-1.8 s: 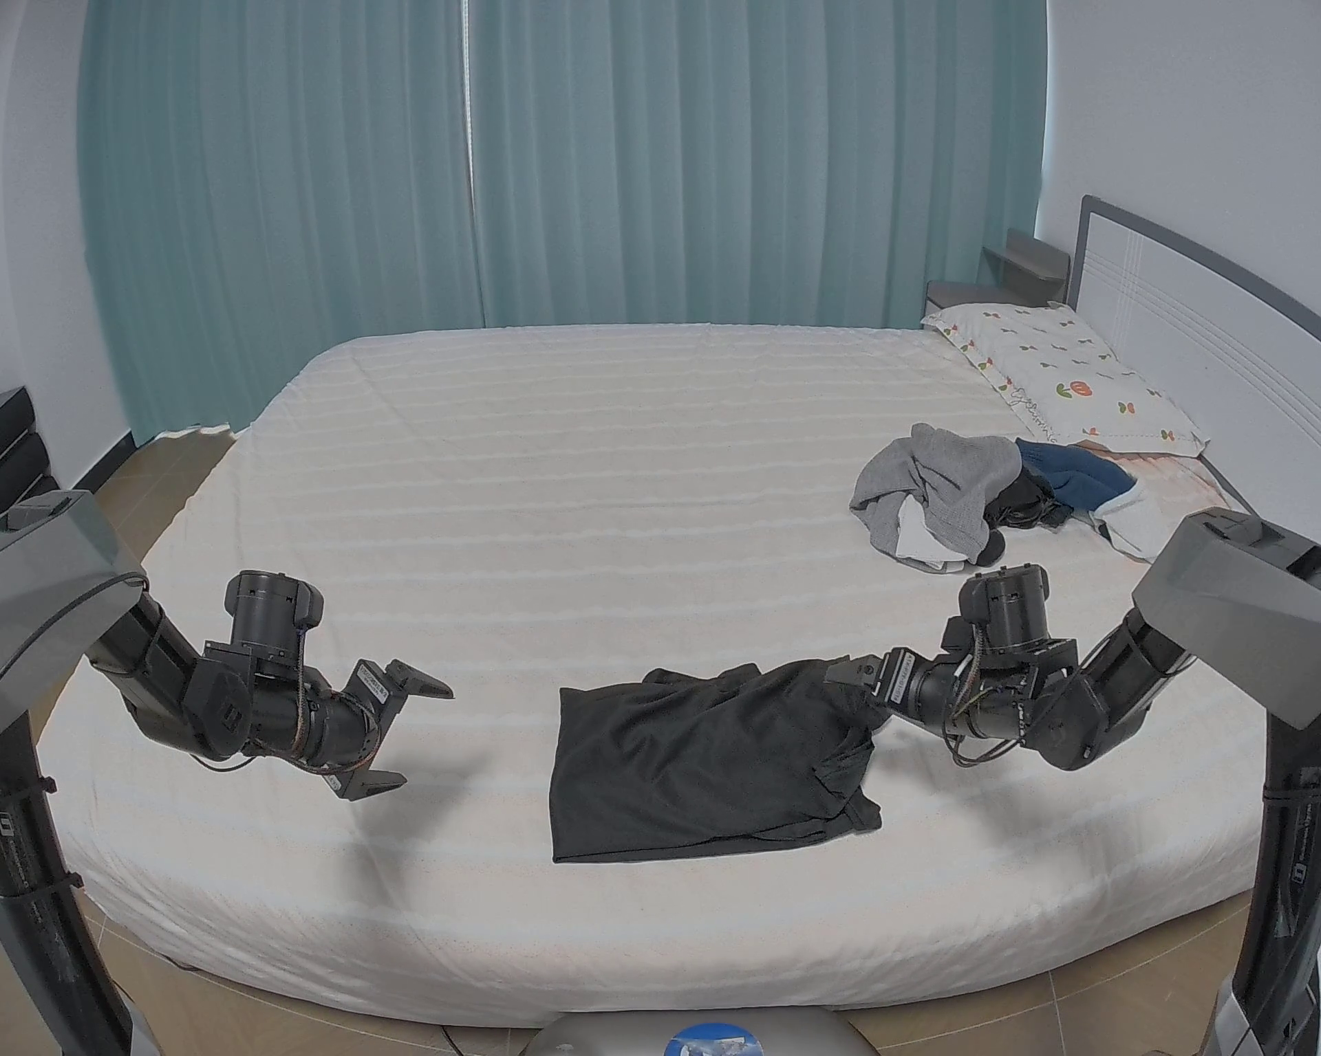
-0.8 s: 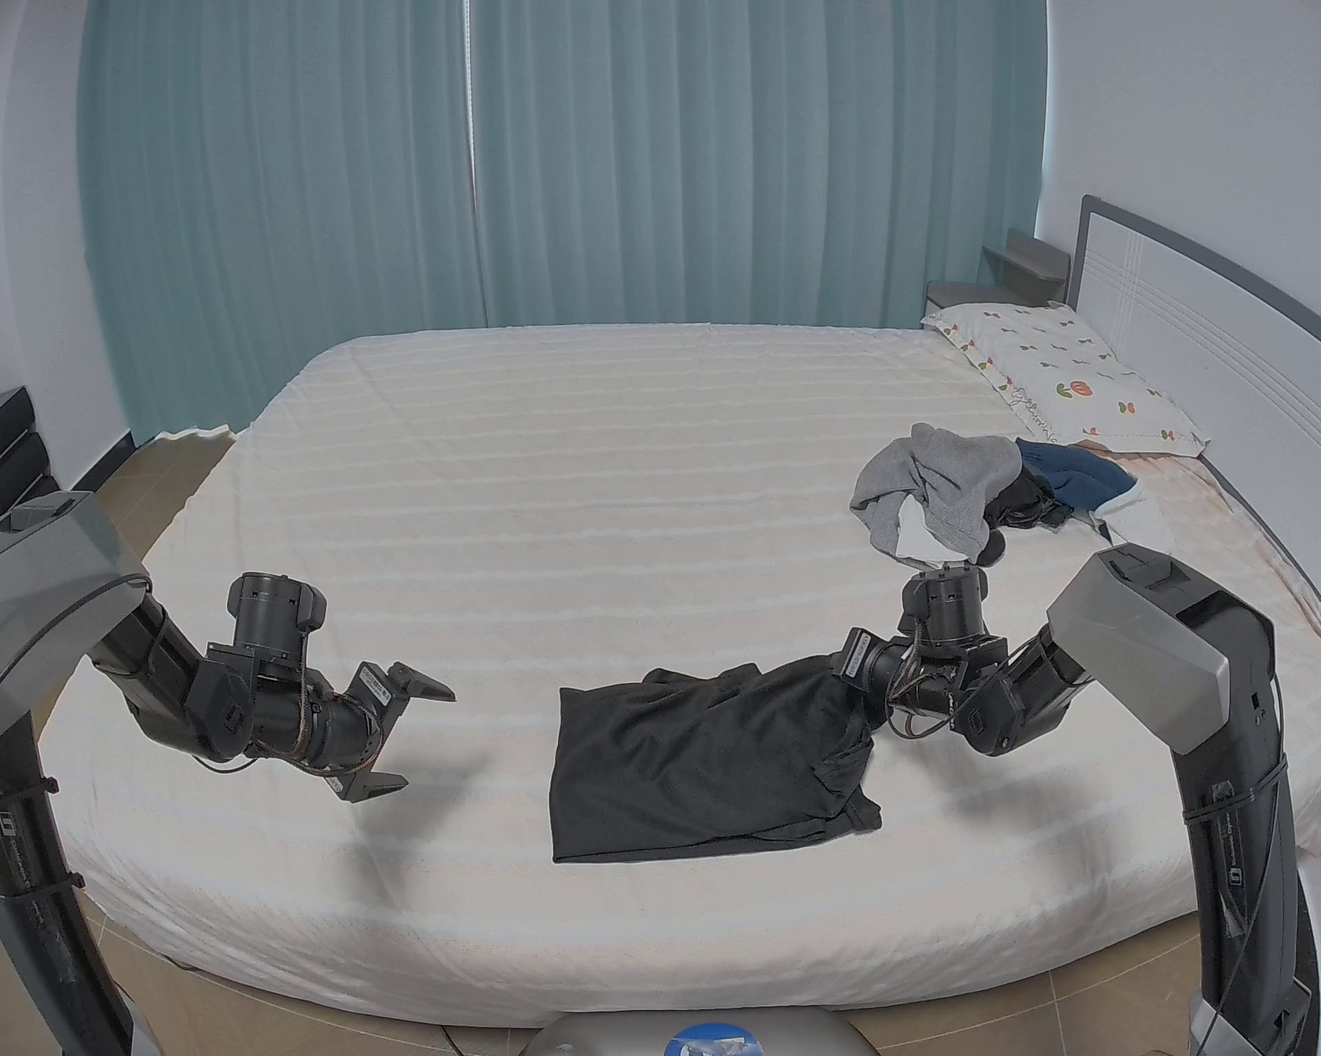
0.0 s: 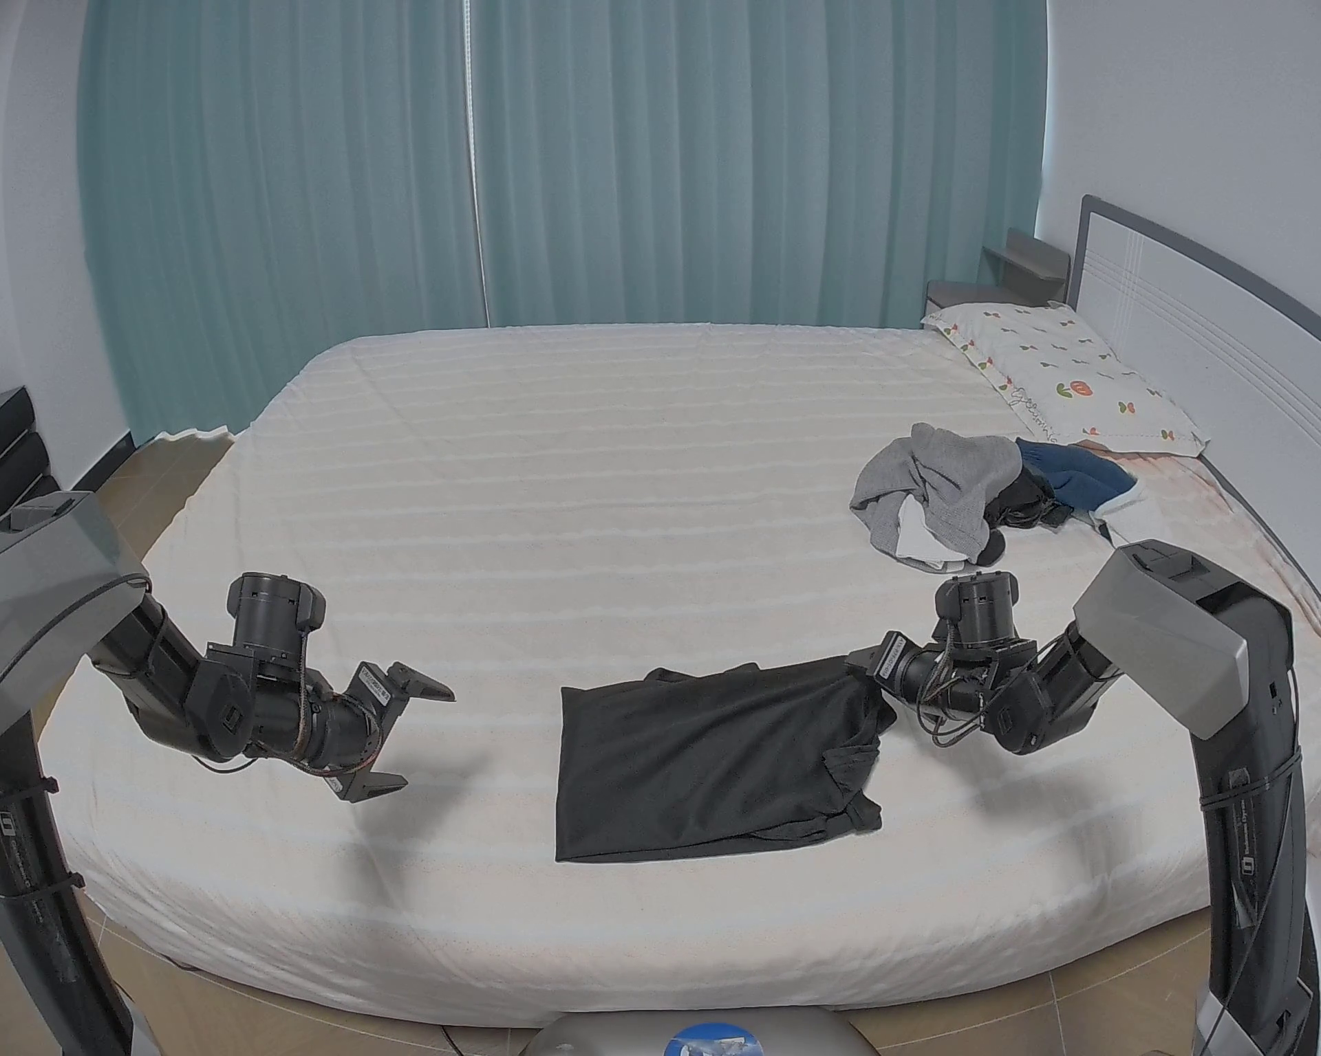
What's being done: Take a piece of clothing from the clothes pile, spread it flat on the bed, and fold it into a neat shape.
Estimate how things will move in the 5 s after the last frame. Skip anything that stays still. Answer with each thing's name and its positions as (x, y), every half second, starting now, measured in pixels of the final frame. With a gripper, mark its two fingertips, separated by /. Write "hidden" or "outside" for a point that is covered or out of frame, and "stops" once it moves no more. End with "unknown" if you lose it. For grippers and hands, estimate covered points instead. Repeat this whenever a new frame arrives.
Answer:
robot's right gripper: (855, 650)/(887, 673) (810, 640)/(875, 684) (751, 726)/(830, 759) (793, 768)/(880, 790) (790, 722)/(876, 750) (833, 732)/(909, 767) (856, 746)/(921, 784) (892, 783)/(896, 785) (912, 790)/(916, 792) (925, 804)/(929, 806) (904, 811)/(939, 824)

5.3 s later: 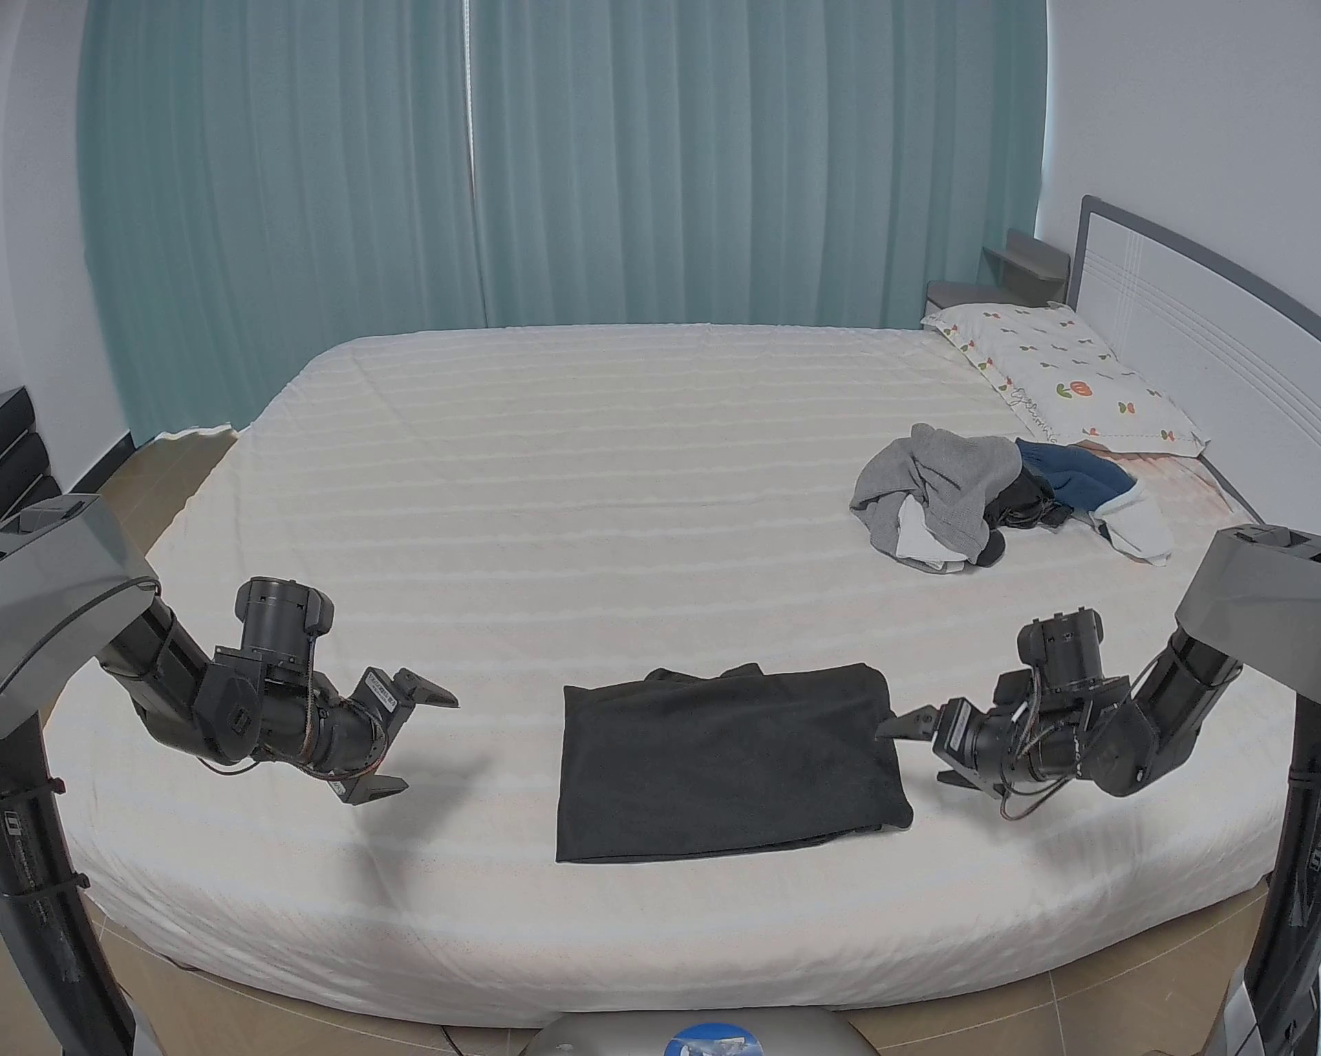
robot's left gripper: (407, 783)/(455, 705) (406, 784)/(455, 706) (403, 784)/(451, 705) (404, 775)/(452, 696) (442, 727)/(488, 645) (501, 698)/(554, 627) (507, 707)/(559, 638) (509, 706)/(563, 639) (535, 701)/(591, 635) (543, 709)/(602, 647) (544, 714)/(604, 654)
robot's right gripper: (882, 724)/(940, 767) (856, 641)/(901, 690) (865, 648)/(887, 674) (884, 653)/(886, 655) (871, 628)/(908, 682) (870, 634)/(906, 689) (870, 636)/(906, 693) (861, 637)/(896, 694) (862, 635)/(896, 692) (860, 636)/(895, 694) (870, 632)/(904, 690)

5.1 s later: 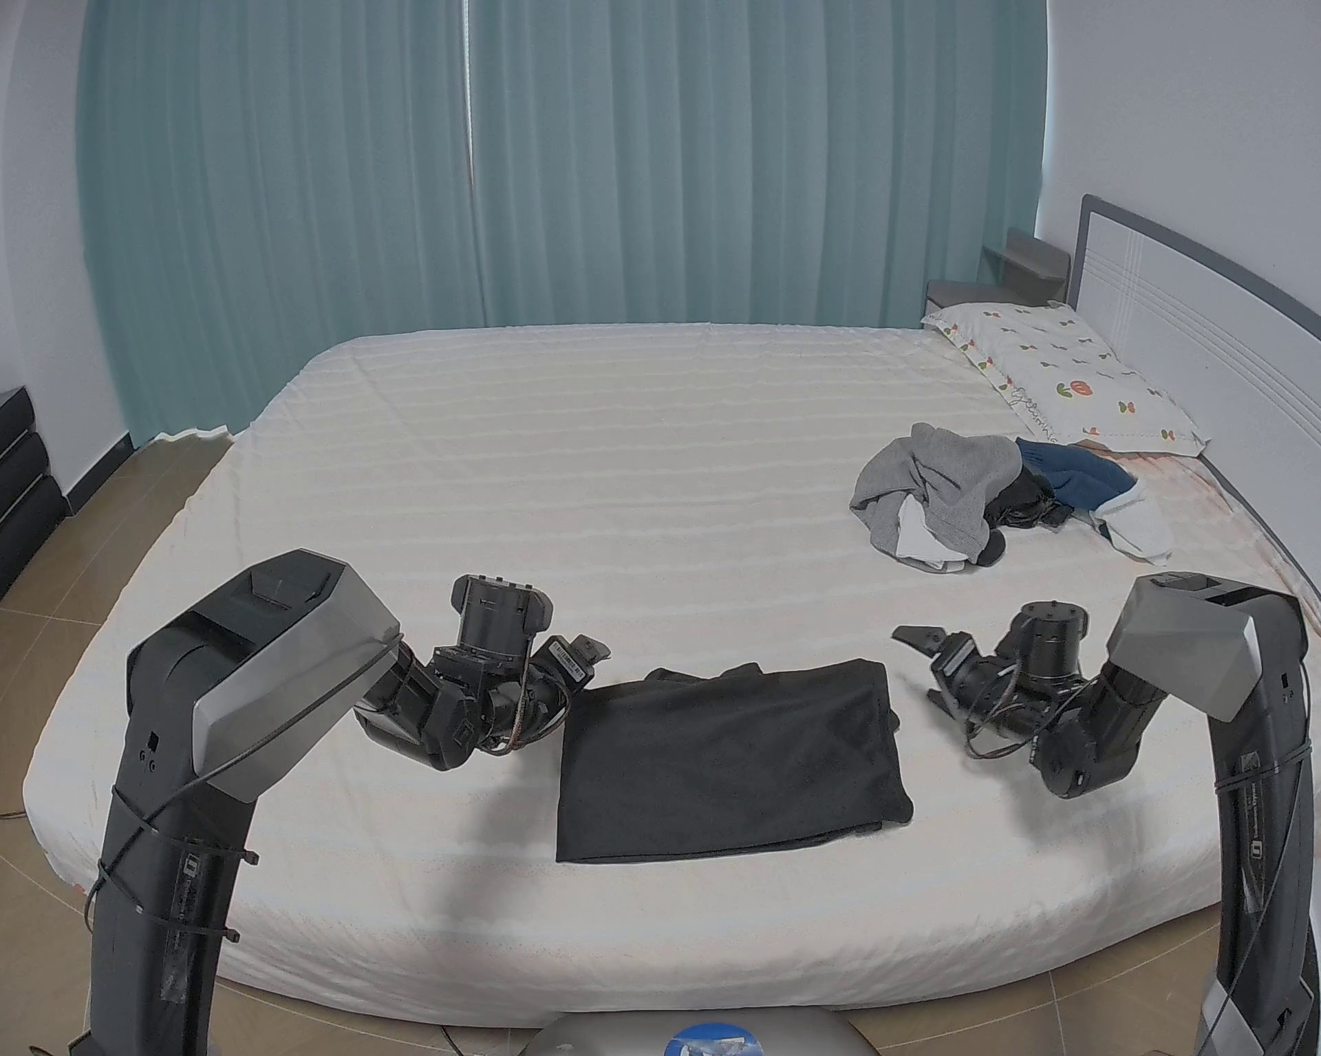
robot's left gripper: (543, 714)/(603, 655) (542, 718)/(603, 659) (550, 708)/(610, 650) (563, 682)/(567, 679) (551, 684)/(555, 681) (550, 688)/(553, 685) stops
robot's right gripper: (897, 625)/(929, 684) (922, 618)/(951, 678) (915, 617)/(945, 676) (898, 618)/(931, 675) (849, 633)/(893, 678) (859, 641)/(883, 664) (882, 644)/(884, 646) (854, 624)/(894, 673) (852, 650)/(875, 676) (870, 648)/(873, 650) (869, 647)/(875, 655)

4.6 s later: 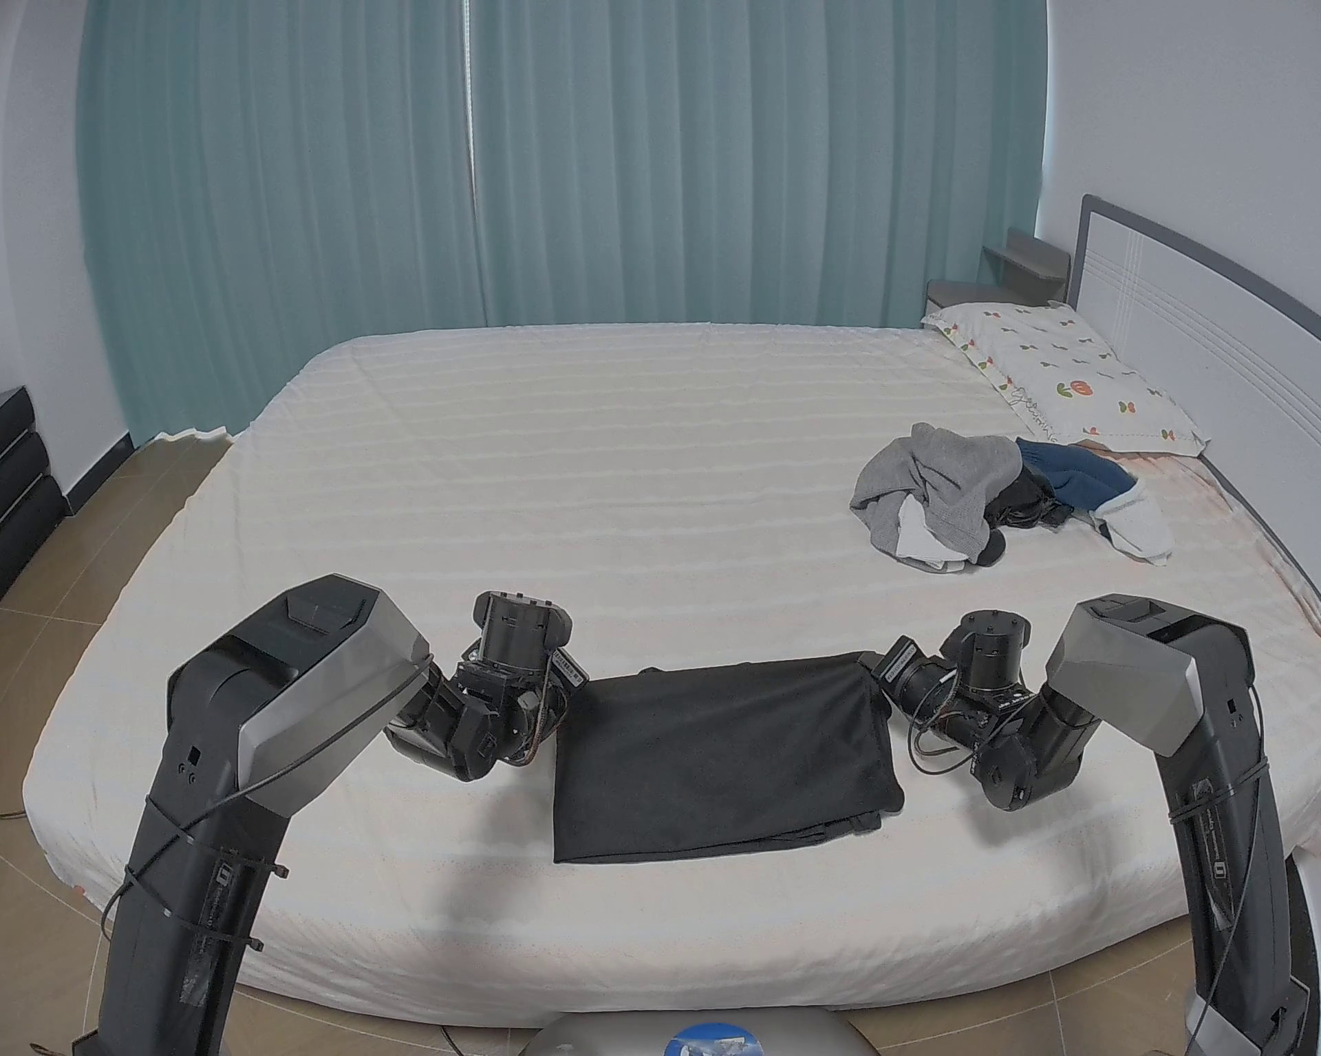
black shirt: (724, 759) (724, 763) (724, 763) (724, 763) (717, 765) (709, 767) (705, 767) (701, 767) (695, 772) (689, 780) (691, 788)
robot's left gripper: (544, 683)/(548, 680) (529, 695)/(559, 667) (515, 732)/(575, 675) (553, 756)/(626, 715) (567, 759)/(608, 737) (557, 759)/(564, 756) (550, 755)/(558, 751) (546, 752)/(553, 748) (538, 753)/(545, 749) stops
robot's right gripper: (871, 647)/(873, 650) (863, 639)/(882, 662) (897, 600)/(924, 660) (896, 615)/(923, 676) stops

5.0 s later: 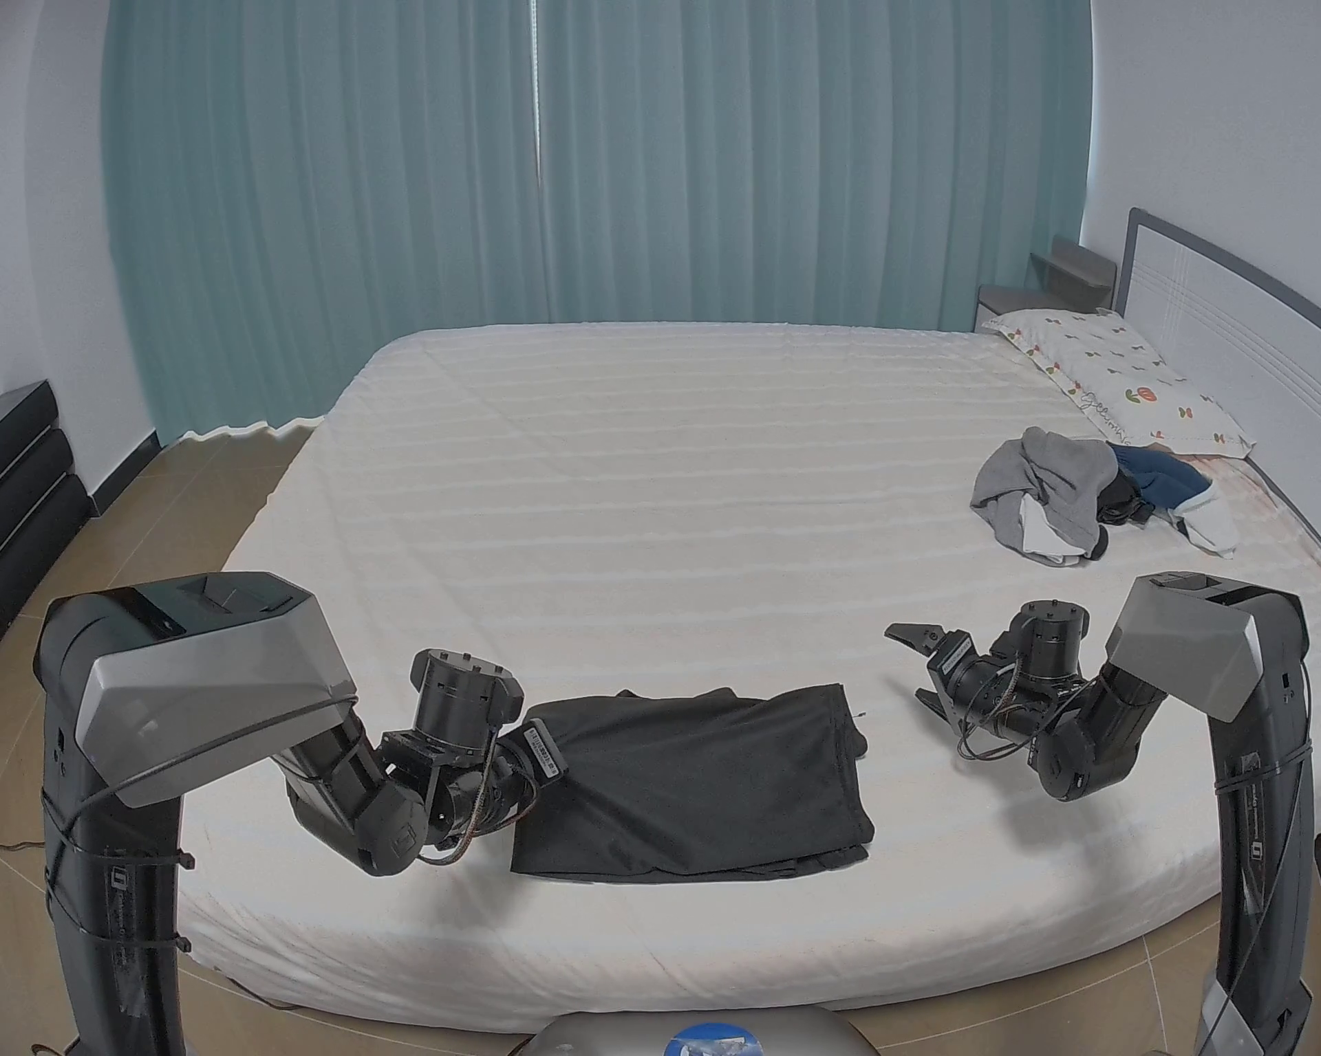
robot's left gripper: (531, 758)/(538, 754) (531, 757)/(538, 753) (534, 762)/(542, 758) (498, 786)/(579, 744) (443, 727)/(525, 676) (321, 638)/(405, 571) (147, 649)/(229, 585) outside/(56, 777) outside/(60, 890) (38, 867)/(121, 901) (61, 879)/(153, 927)
robot's right gripper: (893, 623)/(921, 683) (893, 622)/(921, 683) (893, 623)/(920, 683) (896, 621)/(924, 681) (925, 611)/(969, 665) (1046, 562)/(1096, 617) (1191, 634)/(1235, 672) (1262, 806)/(1319, 788) (1268, 844)/outside (1265, 850)/outside (1260, 854)/outside

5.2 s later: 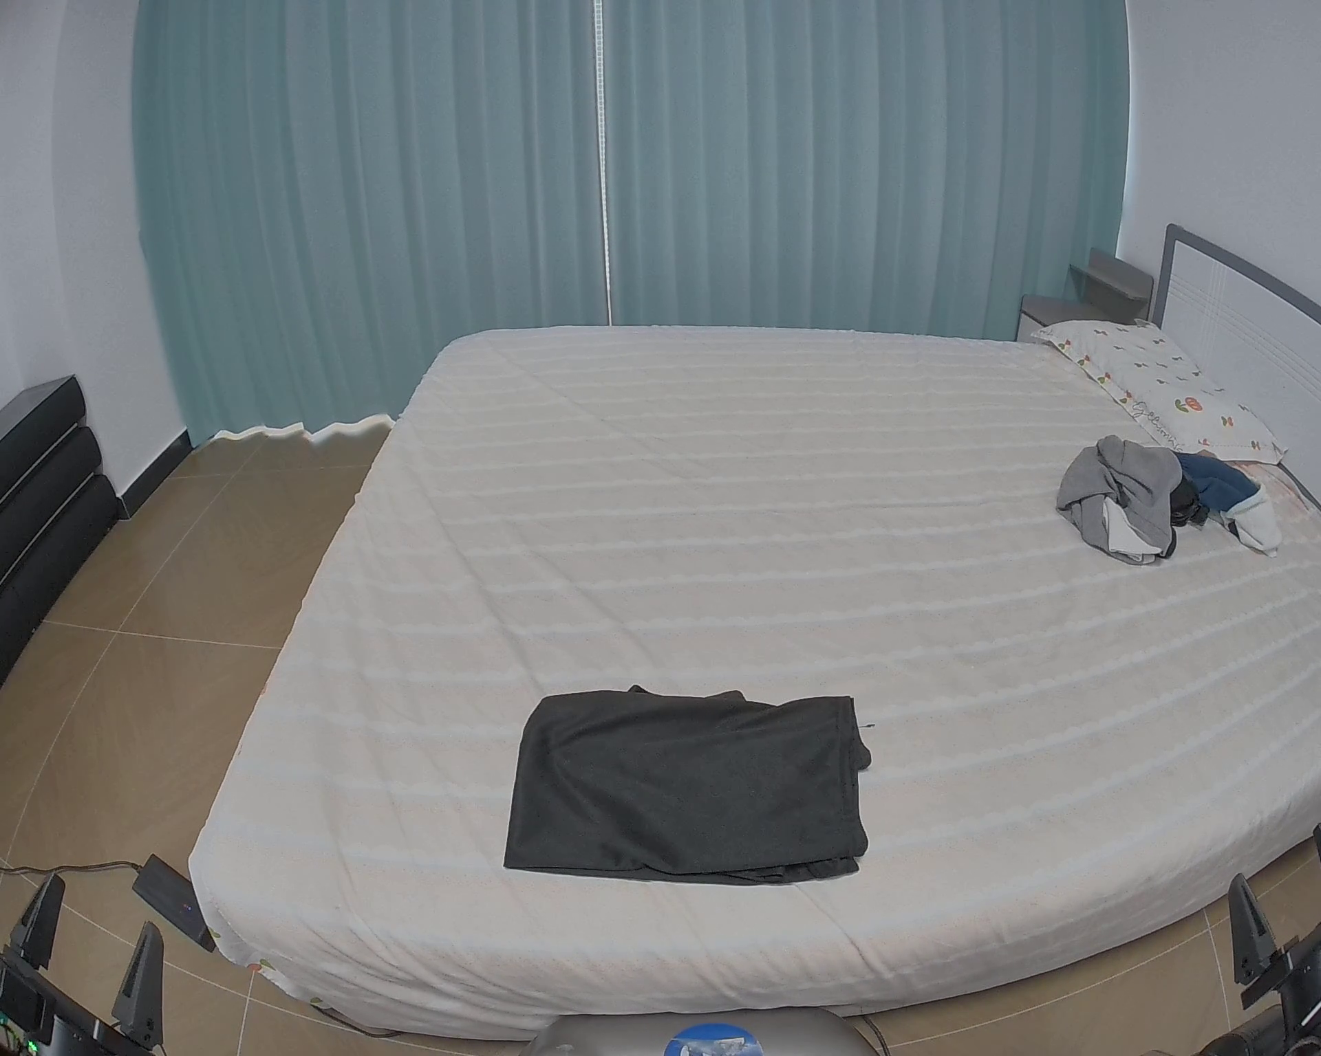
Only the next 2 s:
robot's right gripper: (1247, 866)/outside (1232, 882)/(1300, 830) (1242, 872)/(1313, 812) (1175, 969)/(1250, 871) (1226, 909)/(1296, 839)

